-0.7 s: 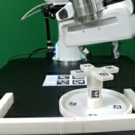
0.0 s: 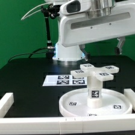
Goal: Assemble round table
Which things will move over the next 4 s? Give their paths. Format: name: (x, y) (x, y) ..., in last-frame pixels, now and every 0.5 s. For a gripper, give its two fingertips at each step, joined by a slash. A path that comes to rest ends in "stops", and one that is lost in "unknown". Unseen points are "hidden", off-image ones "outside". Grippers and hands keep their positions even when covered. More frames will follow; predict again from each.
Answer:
gripper: (91, 59)/(116, 55) (90, 64)/(108, 57) (92, 67)/(100, 61) (92, 71)/(98, 64) (91, 75)/(97, 68) (92, 76)/(98, 68) (91, 75)/(97, 70) (88, 74)/(99, 70) (85, 74)/(100, 71)

